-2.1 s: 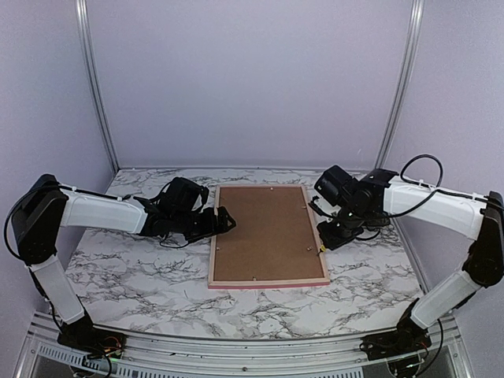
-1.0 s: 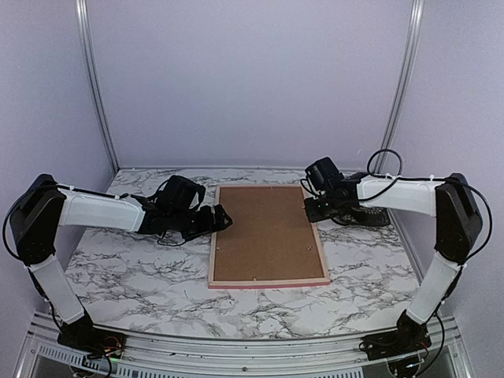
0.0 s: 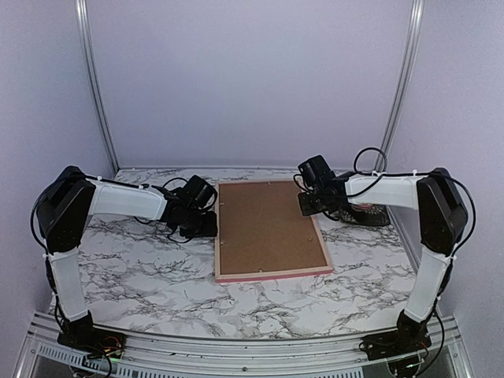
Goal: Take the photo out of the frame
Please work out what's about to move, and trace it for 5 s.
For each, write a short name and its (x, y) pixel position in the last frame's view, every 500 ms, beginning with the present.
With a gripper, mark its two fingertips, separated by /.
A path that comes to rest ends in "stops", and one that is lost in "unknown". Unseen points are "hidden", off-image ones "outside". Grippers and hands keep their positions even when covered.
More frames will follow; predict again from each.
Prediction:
pink wooden picture frame: (269, 228) (269, 228) (265, 232) (262, 236) (262, 236) (261, 235) (259, 237) stops
brown backing board: (269, 228) (269, 228) (265, 231) (262, 235) (262, 235) (261, 234) (259, 236) stops
robot's left gripper: (202, 232)/(217, 231) (211, 235)/(219, 235) (212, 236)/(215, 236) (209, 239)/(212, 239) (208, 240)/(211, 240) (208, 240)/(210, 240) (205, 241)/(208, 241) stops
robot's right gripper: (310, 204)/(314, 203) (312, 203)/(316, 202) (312, 207)/(316, 206) (314, 213)/(317, 212) (312, 214)/(315, 213) (308, 209)/(312, 208) (304, 208)/(308, 207) (305, 204)/(309, 203) (307, 208)/(310, 207) (310, 214)/(314, 213) (308, 206)/(311, 204)

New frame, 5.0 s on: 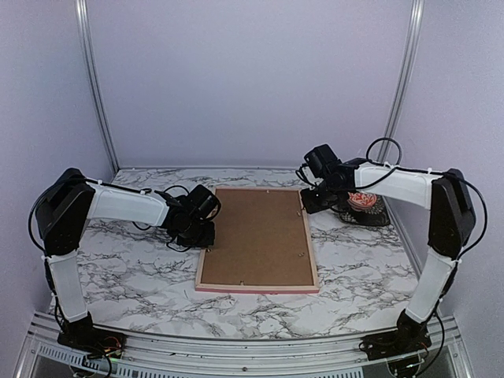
pink wooden picture frame: (257, 239) (258, 240) (259, 243) (259, 243) (260, 244) (262, 246) stops
brown backing board: (257, 238) (258, 239) (259, 243) (259, 243) (260, 243) (262, 245) stops
yellow-handled screwdriver: (306, 206) (295, 199) (284, 195) (280, 195) (271, 195) (255, 197) (237, 205) (234, 208) (232, 210) (232, 218) (231, 231)
robot's left gripper: (203, 243)/(207, 242) (204, 245)/(207, 245) (205, 247)/(208, 247) (205, 247)/(208, 247) (205, 247)/(208, 247) (208, 250)/(211, 250) (198, 238)/(211, 236) (190, 248)/(196, 247) (194, 251)/(198, 251) stops
robot's right gripper: (308, 206)/(312, 205) (294, 200)/(297, 199) (284, 196)/(288, 195) (279, 195)/(283, 194) (274, 197)/(277, 196) (255, 196)/(258, 195) (240, 207)/(243, 206) (236, 209)/(240, 208) (233, 213)/(236, 212) (234, 221)/(237, 219) (236, 230)/(239, 228)

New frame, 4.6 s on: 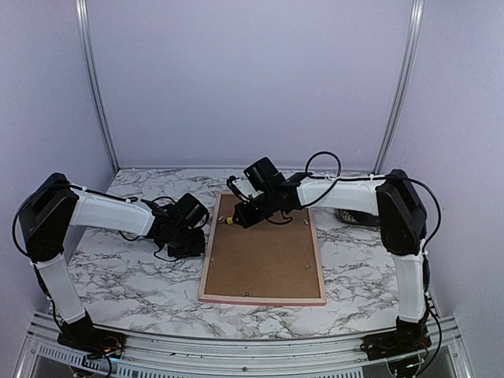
yellow-handled screwdriver: (232, 220) (231, 234) (228, 253) (236, 265) (248, 279) (255, 283) (259, 286) (262, 286) (281, 287) (306, 265) (342, 232)
robot's left gripper: (195, 252)/(200, 252) (197, 252)/(200, 252) (197, 252)/(200, 252) (198, 251)/(201, 251) (195, 254)/(203, 253) (192, 269)/(205, 270) (198, 268)/(213, 269) (204, 280)/(215, 282) (206, 280)/(215, 281) (205, 278)/(214, 279) (204, 248)/(216, 248)
robot's right gripper: (234, 221)/(238, 220) (233, 236)/(236, 234) (230, 255)/(233, 253) (238, 263)/(240, 261) (253, 279)/(256, 277) (258, 283)/(261, 281) (264, 284)/(266, 281) (265, 284)/(267, 282) (286, 285)/(288, 282) (295, 267)/(298, 264) (348, 233)/(353, 233)

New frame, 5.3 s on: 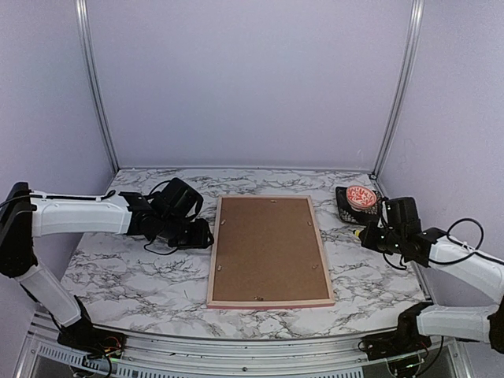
yellow-handled screwdriver: (359, 234) (352, 246) (348, 254) stops
robot's left gripper: (201, 242)/(213, 241) (201, 240)/(213, 239) (201, 243)/(213, 242) (201, 244)/(212, 244) (202, 240)/(224, 245) (226, 232)/(252, 256) (244, 248)/(261, 280) (267, 261)/(279, 296) (283, 286)/(287, 319) (289, 282)/(292, 312) (289, 280)/(292, 298)
robot's right gripper: (360, 235)/(364, 236) (355, 245)/(358, 247) (352, 254)/(358, 258) (352, 234)/(360, 238) (324, 225)/(336, 227) (319, 242)/(327, 242) (317, 246)/(324, 247) (317, 243)/(319, 243) (317, 238)/(320, 238) (318, 234)/(321, 234) (319, 234)/(322, 234)

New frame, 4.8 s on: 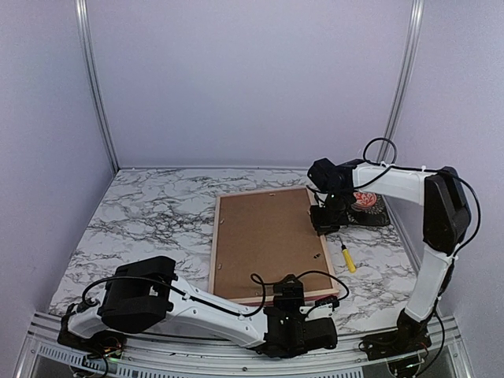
pink wooden picture frame: (268, 243) (268, 243) (267, 240) (264, 229) (251, 202) (218, 196) (177, 210) (182, 226) (187, 232) stops
brown backing board: (268, 243) (268, 243) (267, 239) (263, 228) (249, 203) (238, 191) hidden hidden hidden hidden hidden
photo with white border: hidden hidden hidden hidden hidden hidden (176, 208) (180, 225) (184, 232) stops
robot's left gripper: (290, 277)/(293, 302) (287, 285)/(288, 294) (283, 286)/(283, 290) (280, 262)/(283, 267) (266, 246)/(271, 251) (211, 226)/(219, 226) (160, 241)/(162, 236) (168, 276)/(168, 260) (159, 285)/(171, 254) (111, 219)/(138, 201) (120, 224)/(145, 217)
robot's right gripper: (319, 234)/(321, 234) (319, 233)/(322, 233) (312, 210)/(326, 212) (319, 166)/(337, 171) (324, 173)/(341, 179) (320, 180)/(335, 185) (309, 191)/(323, 195) (297, 203)/(311, 205) (285, 210)/(301, 211) (255, 219)/(273, 218) (230, 232)/(247, 229)

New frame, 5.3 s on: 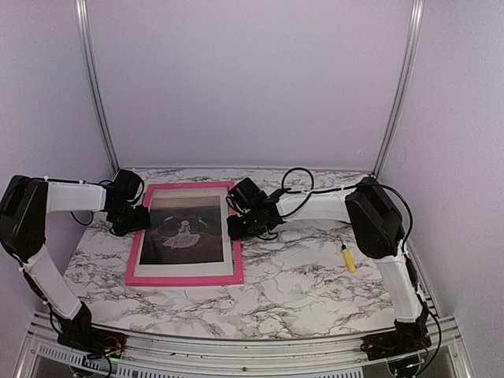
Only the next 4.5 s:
pink wooden picture frame: (187, 232) (189, 232) (191, 228) (209, 220) (262, 225) (280, 230) (284, 229) (286, 226) (283, 224) (288, 221)
robot's left gripper: (128, 230)/(147, 225) (137, 231)/(143, 230) (135, 228)/(141, 227) (155, 213)/(160, 213) (213, 222)/(218, 222) (229, 228)/(234, 227) (232, 230)/(237, 229) (233, 229)/(238, 228) (227, 227)/(232, 226) (235, 223)/(241, 221)
robot's right gripper: (230, 233)/(245, 231) (232, 230)/(239, 229) (233, 227)/(239, 226) (254, 219)/(259, 218) (311, 226)/(316, 225) (314, 233)/(331, 231) (312, 230)/(334, 227) (314, 228)/(340, 225) (316, 229)/(342, 225) (318, 216)/(344, 214)

